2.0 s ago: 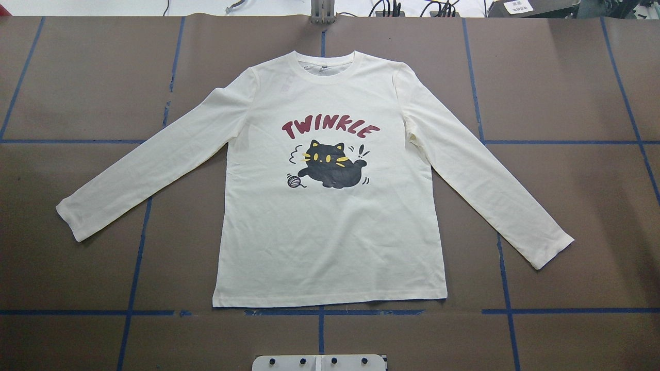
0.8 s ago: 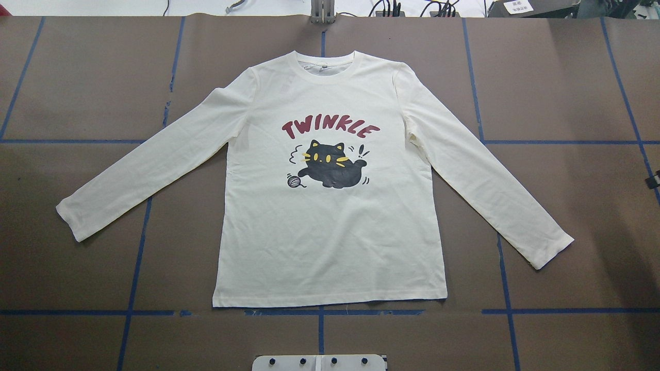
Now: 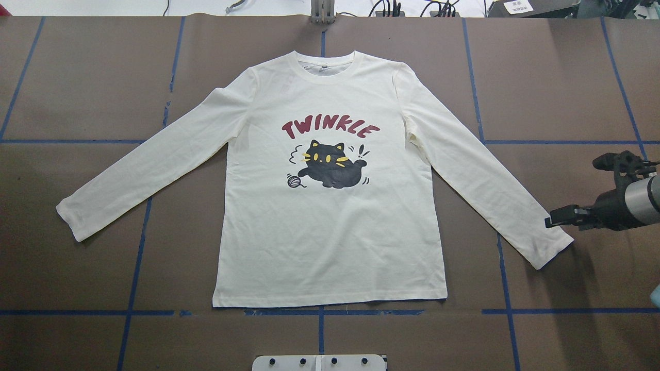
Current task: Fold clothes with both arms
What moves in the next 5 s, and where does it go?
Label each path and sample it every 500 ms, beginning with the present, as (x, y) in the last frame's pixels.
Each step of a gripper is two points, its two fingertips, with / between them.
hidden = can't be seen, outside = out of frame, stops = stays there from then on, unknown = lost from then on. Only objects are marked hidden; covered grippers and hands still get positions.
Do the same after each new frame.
cream long-sleeve shirt: (325, 181) (325, 181) (325, 181) (325, 181) (320, 182) (308, 183) (302, 183) stops
robot's left gripper: outside outside outside outside outside outside outside outside outside/(8, 153) (29, 191)/(65, 189) (49, 207)/(73, 206)
robot's right gripper: (539, 232)/(569, 237) (550, 239)/(575, 245) (556, 238)/(575, 243) (564, 238)/(564, 238) (507, 197)/(507, 198) (366, 123)/(366, 124) (233, 133)/(234, 133) (237, 118)/(257, 131) (366, 98)/(400, 121) (460, 104)/(495, 123) (478, 109)/(513, 127)

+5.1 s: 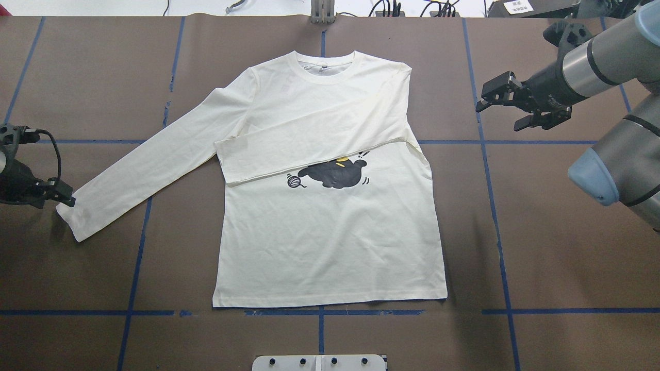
cream long-sleeve shirt: (301, 183) (301, 183) (301, 183) (301, 183) (304, 183) (307, 183) (310, 183) (316, 184) (322, 185) (328, 185) (328, 185)
robot's left gripper: (52, 208)/(71, 207) (59, 208)/(64, 208) (59, 207)/(65, 206) (47, 208)/(71, 207) (50, 212)/(72, 211) (70, 210)/(76, 210) (173, 187)/(174, 187) (329, 159)/(330, 159) (398, 136)/(398, 135) (415, 134)/(419, 133) (353, 127)/(383, 117)
robot's right gripper: (478, 109)/(513, 127) (478, 109)/(513, 126) (478, 110)/(513, 127) (482, 113)/(517, 131) (484, 115)/(519, 133) (486, 116)/(521, 134) (497, 115)/(532, 134) (540, 114)/(575, 131) (566, 114)/(601, 130) (570, 117)/(605, 132) (535, 135)/(571, 150)

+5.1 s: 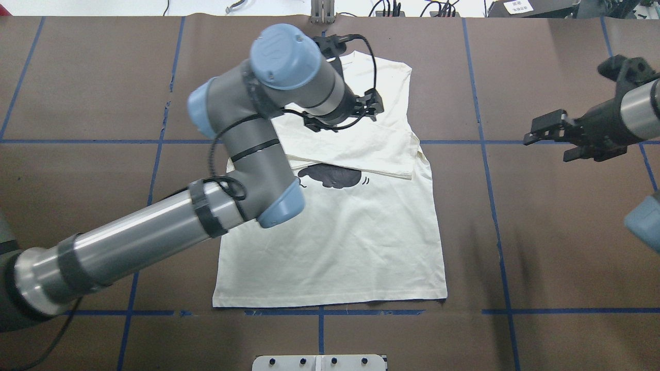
robot's left gripper: (338, 128)/(371, 119) (225, 142)/(261, 142) (211, 145)/(247, 146) (210, 147)/(247, 147) (210, 148)/(246, 148) (208, 148)/(245, 149) (202, 197)/(239, 192) (196, 288)/(232, 281) (201, 304)/(233, 298) (204, 301)/(235, 295) (211, 301)/(229, 297)
robot's right gripper: (523, 143)/(560, 158) (437, 232)/(474, 250) (433, 282)/(465, 301) (422, 293)/(451, 311) (432, 285)/(451, 297) (441, 288)/(442, 288) stops

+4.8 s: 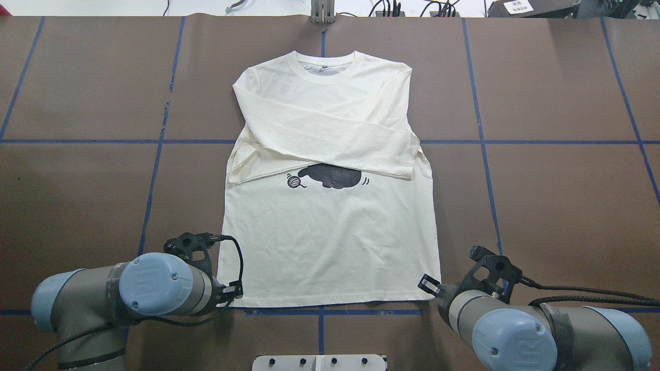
cream long-sleeve shirt: (328, 185) (329, 191) (330, 196) (331, 201) (331, 181) (331, 158) (331, 143) stops
robot's left gripper: (205, 301)/(233, 296) (220, 300)/(221, 300) (217, 304)/(218, 304) (211, 289)/(212, 288) (229, 177)/(230, 177) (231, 116)/(232, 116) (240, 100)/(241, 100) (239, 97)/(243, 95) (213, 102)/(220, 97) (199, 108)/(206, 102) (203, 106)/(209, 101)
robot's right gripper: (437, 288)/(438, 288) (437, 289)/(438, 289) (439, 307)/(440, 307) (444, 295)/(445, 295) (423, 188)/(424, 188) (433, 120)/(434, 120) (430, 102)/(431, 102) (420, 96)/(421, 96) (424, 97)/(443, 105) (444, 144)/(466, 160) (428, 176)/(448, 193)

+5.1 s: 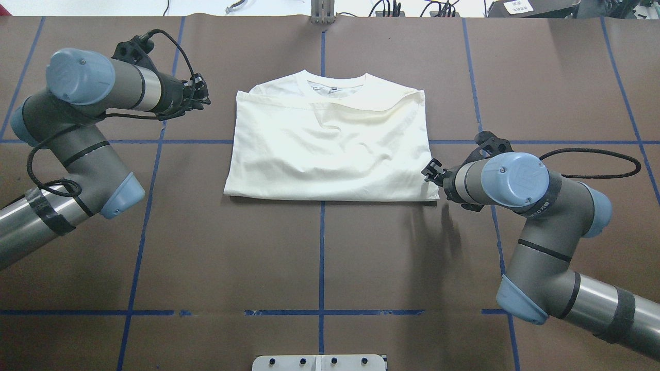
cream long-sleeve shirt: (331, 141) (331, 141) (352, 166) (378, 203) (400, 251) (401, 254) (402, 254) (397, 249) (376, 228) (355, 208) (347, 196)
robot's left gripper: (203, 106)/(209, 101) (202, 107)/(209, 102) (203, 107)/(210, 102) (222, 115)/(228, 110) (252, 149)/(259, 144) (275, 216)/(284, 209) (267, 233)/(287, 218) (273, 237)/(285, 229) (265, 196)/(267, 195) (276, 115)/(278, 114) (289, 86)/(293, 84)
robot's right gripper: (428, 178)/(448, 195) (425, 185)/(443, 199) (432, 200)/(432, 201) (465, 295)/(466, 295) (463, 340)/(473, 346) (462, 231)/(496, 261) (467, 214)/(501, 244) (468, 212)/(500, 242) (458, 205)/(490, 234) (422, 198)/(453, 227) (401, 209)/(433, 236)

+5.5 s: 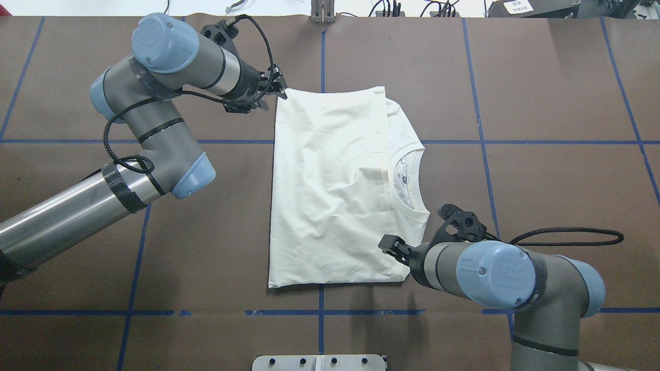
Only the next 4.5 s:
robot's left gripper: (268, 107)/(285, 96) (265, 109)/(283, 98) (263, 111)/(281, 100) (259, 113)/(277, 102) (259, 156)/(277, 143) (266, 266)/(288, 250) (264, 303)/(286, 287) (268, 302)/(286, 289) (281, 293)/(282, 293) (273, 283)/(273, 283)
robot's right gripper: (387, 248)/(421, 270) (389, 262)/(421, 281) (387, 264)/(406, 275) (393, 265)/(394, 265) (395, 263)/(396, 263) (403, 271)/(404, 272) stops

